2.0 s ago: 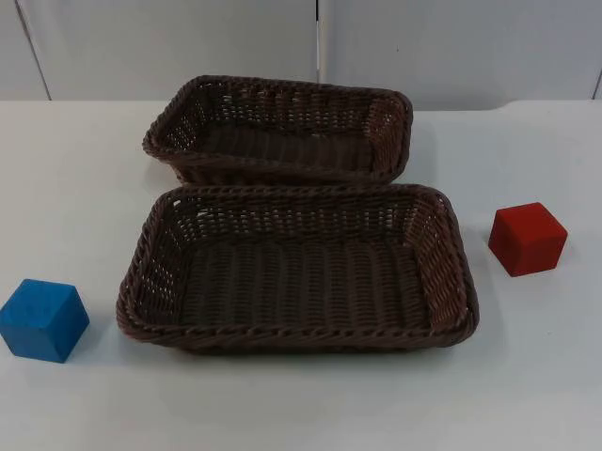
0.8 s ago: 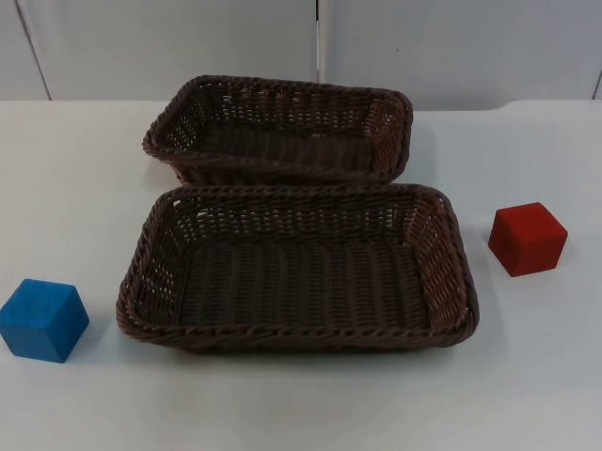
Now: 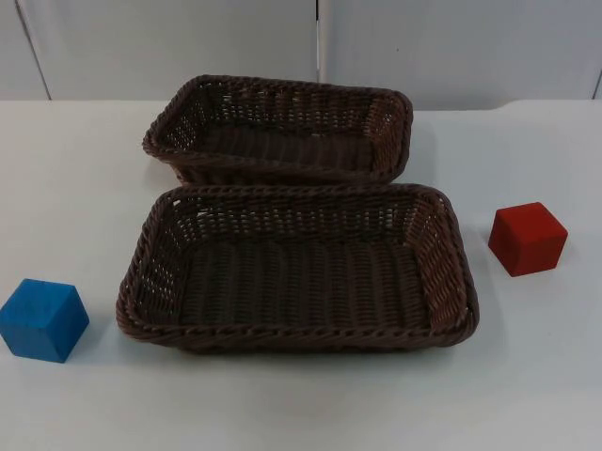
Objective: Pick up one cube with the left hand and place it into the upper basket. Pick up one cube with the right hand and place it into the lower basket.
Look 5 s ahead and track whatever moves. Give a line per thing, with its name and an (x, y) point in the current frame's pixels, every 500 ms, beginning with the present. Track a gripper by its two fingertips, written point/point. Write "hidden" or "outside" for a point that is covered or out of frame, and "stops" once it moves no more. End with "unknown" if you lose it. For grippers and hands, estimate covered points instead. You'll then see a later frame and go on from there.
blue cube: (43, 320) (43, 320) (43, 320) (43, 320) (43, 320) (43, 320) (43, 320) (43, 320) (43, 320) (33, 299) (12, 249)
robot's left gripper: outside outside/(44, 84) outside/(68, 172) outside/(82, 207) outside/(94, 241) (15, 261)/(115, 256) outside/(97, 267) (5, 294)/(101, 295) (6, 316)/(97, 327) (27, 322)/(78, 329) outside/(38, 249)

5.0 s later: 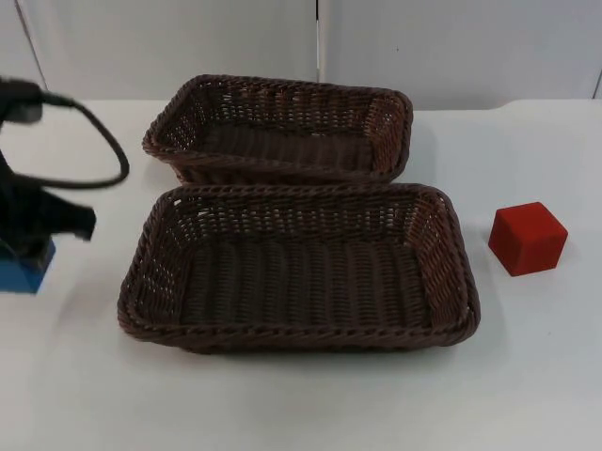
blue cube: (12, 256) (2, 137) (0, 103) (1, 98) (17, 83) (95, 64) (166, 65) (231, 80) (274, 132) (287, 139) (287, 139)
robot's left gripper: outside/(39, 262) outside/(8, 125) outside outside/(4, 87) outside/(32, 75) (58, 64)/(112, 60) (161, 63)/(203, 59) (220, 82)/(255, 79) (257, 128)/(291, 128) (254, 138)/(305, 138) (255, 62)/(310, 59)

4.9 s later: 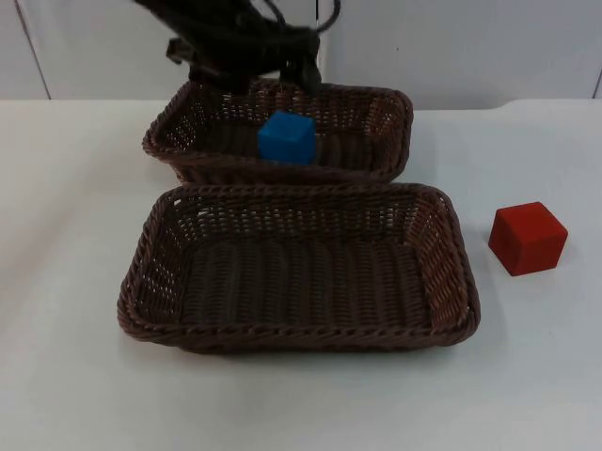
robot's left gripper: (255, 85)/(309, 83) outside outside (164, 0)/outside (119, 12)/(198, 12) outside outside outside outside outside outside

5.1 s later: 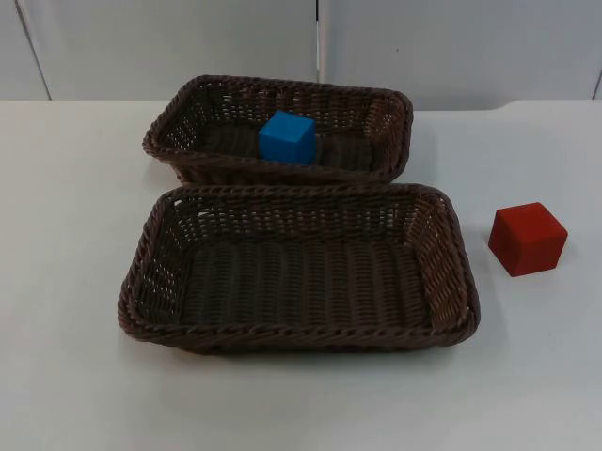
red cube: (528, 239) (528, 239) (528, 239) (528, 239) (528, 239) (528, 237) (531, 229) (535, 221) (542, 197) (567, 109) (549, 123)
robot's right gripper: outside outside outside outside outside (539, 197)/outside (509, 239)/(579, 227) (506, 244)/(564, 236) (523, 189)/(562, 184) (552, 109)/(595, 104) (554, 119)/(597, 115)

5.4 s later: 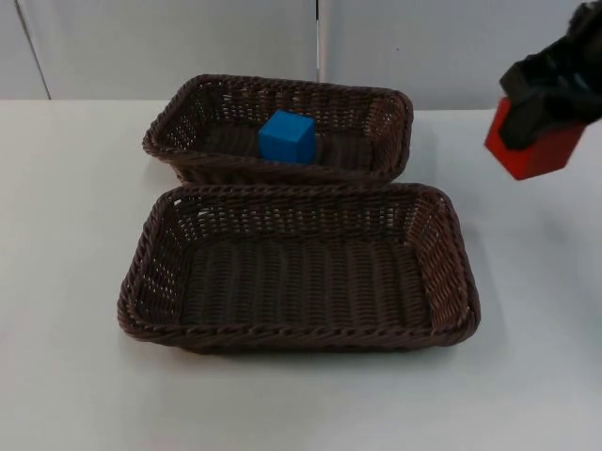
red cube: (534, 134) (423, 174) (400, 183) (384, 195) (288, 218) (278, 255) stops
robot's right gripper: (513, 139)/(554, 130) (407, 178)/(444, 159) (387, 190)/(421, 166) (374, 200)/(406, 175) (274, 225)/(304, 201) (260, 273)/(289, 250) (245, 269)/(291, 234) (230, 216)/(277, 186) (243, 93)/(299, 65) (313, 64)/(376, 32) (450, 63)/(516, 20)

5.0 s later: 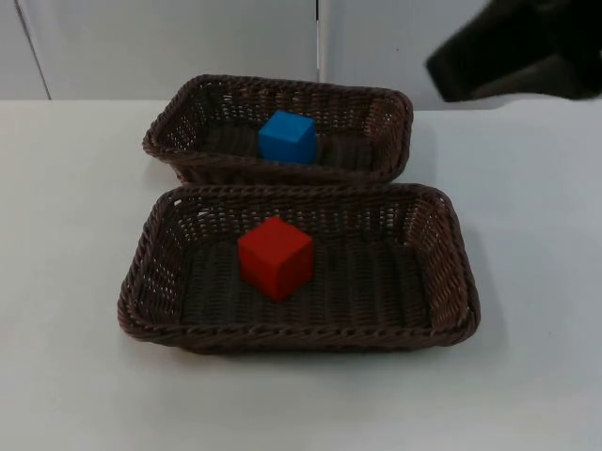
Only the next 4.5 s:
robot's right gripper: (450, 63)/(516, 20) outside outside outside outside outside outside outside outside outside

